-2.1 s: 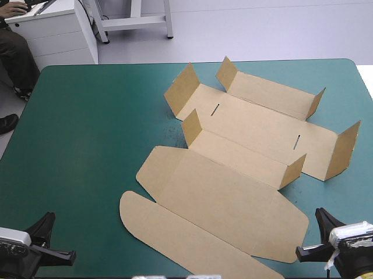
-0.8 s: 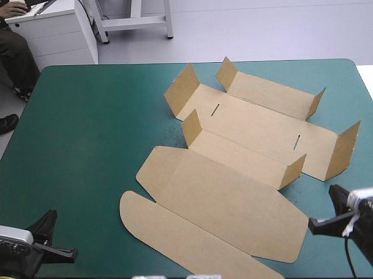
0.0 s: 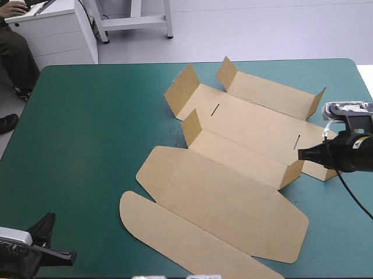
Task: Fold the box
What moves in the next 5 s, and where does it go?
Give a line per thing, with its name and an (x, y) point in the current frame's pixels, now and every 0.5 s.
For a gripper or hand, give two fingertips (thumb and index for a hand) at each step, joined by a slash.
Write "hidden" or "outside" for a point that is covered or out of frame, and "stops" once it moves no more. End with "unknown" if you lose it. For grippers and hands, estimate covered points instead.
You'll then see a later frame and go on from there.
brown cardboard box: (236, 170) (236, 170) (236, 170) (236, 170) (237, 172) (238, 172) (226, 163) (196, 172) (170, 192) (173, 194) (173, 194)
right gripper: (314, 155)/(330, 159) (291, 159)/(312, 168) (288, 171)/(306, 180) (286, 172)/(298, 178) (290, 172)/(293, 173) (291, 160)/(293, 161) (269, 131)/(272, 130) (218, 127)/(219, 125) (174, 137)/(174, 134) (177, 135)/(178, 130) (205, 114)/(209, 102)

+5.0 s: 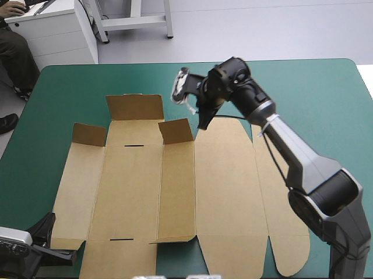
left gripper: (50, 213)/(54, 214) (50, 213)/(54, 214) (39, 200)/(44, 201) (51, 177)/(56, 178) (54, 165)/(59, 166) (26, 151)/(33, 152) (1, 159)/(13, 161) (1, 169)/(7, 172) (19, 188)/(30, 187) (43, 203)/(56, 199) (54, 202)/(68, 196)
right gripper: (200, 114)/(203, 101) (283, 114)/(293, 109) (314, 145)/(329, 147) (310, 145)/(325, 151) (304, 141)/(318, 148) (304, 141)/(318, 148) (303, 140)/(317, 148) (301, 138)/(314, 147) stops

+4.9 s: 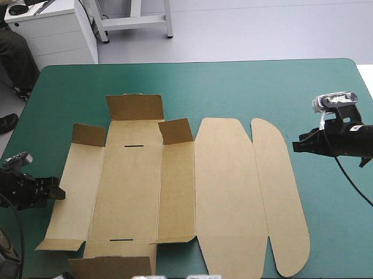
brown cardboard box: (173, 194) (173, 194) (174, 194) (174, 194) (167, 186) (182, 165) (213, 168) (226, 174) (230, 180) (231, 177) (232, 176)
left gripper: (50, 201)/(65, 195) (68, 205)/(80, 199) (82, 202)/(86, 199) (82, 202)/(84, 200) (77, 185)/(80, 183) (106, 113)/(109, 115) (164, 103)/(165, 106) (199, 106)/(199, 109) (205, 113)/(205, 116) (207, 110)/(206, 113) (207, 108)/(207, 111)
right gripper: (301, 139)/(314, 148) (301, 139)/(314, 148) (301, 139)/(314, 148) (301, 139)/(314, 148) (301, 139)/(314, 148) (301, 139)/(314, 148) (301, 139)/(314, 148) (302, 133)/(315, 142) (306, 119)/(318, 129) (307, 118)/(318, 127) (311, 118)/(322, 128)

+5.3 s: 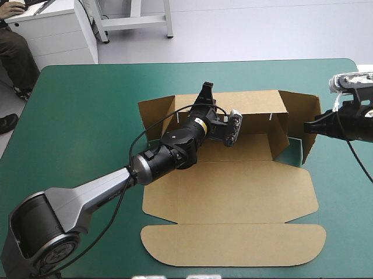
right gripper: (315, 119)/(326, 128) (317, 108)/(327, 124) (316, 83)/(324, 96) (306, 72)/(316, 79) (295, 83)/(305, 86) (289, 97)/(298, 101) (286, 108)/(297, 114) (283, 115)/(292, 120) (281, 130)/(287, 136) (277, 136)/(280, 141) (271, 135)/(274, 139)
human hand: (21, 5)/(25, 7) (21, 5)/(25, 7) (21, 3)/(25, 6) (20, 2)/(24, 5) (21, 4)/(25, 6) (21, 5)/(25, 8) (20, 6)/(24, 9) (19, 5)/(23, 9) (26, 11)/(29, 16) (32, 19)/(35, 25) (29, 25)/(33, 31)

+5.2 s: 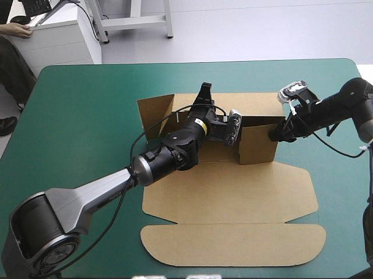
brown cardboard box: (228, 179) (228, 177) (230, 177) (231, 178) (237, 180) (234, 181) (226, 182) (220, 183) stops
white drawer cabinet: (57, 43) (54, 50) (49, 56) stops
left gripper: (207, 109)/(206, 112) (206, 108)/(206, 111) (207, 108)/(207, 111) (218, 103)/(213, 121) (254, 110)/(252, 138) (181, 88)/(192, 113) (83, 107)/(102, 117) (27, 118)/(51, 120) (30, 119)/(53, 122) (31, 120)/(54, 123) (32, 121)/(55, 124)
right gripper: (269, 135)/(272, 139) (268, 126)/(271, 130) (270, 121)/(273, 126) (272, 119)/(274, 125) (271, 119)/(274, 122) (270, 117)/(274, 120) (256, 112)/(261, 112) (246, 101)/(253, 101) (243, 97)/(254, 96) (245, 113)/(257, 110) (247, 128)/(260, 124)
human hand: (29, 27)/(32, 33) (21, 37)/(24, 43) (15, 47)/(18, 52) outside outside outside outside (7, 30)/(10, 35) stops

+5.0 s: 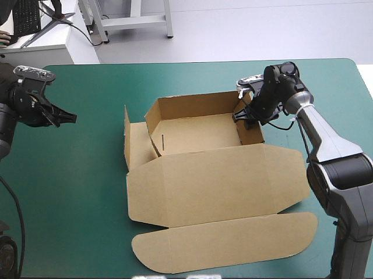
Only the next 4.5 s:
brown cardboard box: (217, 183) (216, 182) (232, 165) (242, 134) (240, 142) (234, 174) (232, 181) stops
left gripper: (32, 121)/(55, 124) (34, 122)/(56, 126) (43, 121)/(61, 125) (64, 113)/(78, 116) (66, 115)/(80, 116) (66, 120)/(82, 121) stops
right gripper: (247, 128)/(261, 124) (248, 131)/(254, 130) (263, 112)/(268, 111) (287, 92)/(293, 92) (283, 98)/(289, 99) (267, 122)/(272, 121) (265, 129)/(271, 127) (262, 112)/(278, 109) (261, 119)/(280, 116) (261, 125)/(279, 122)

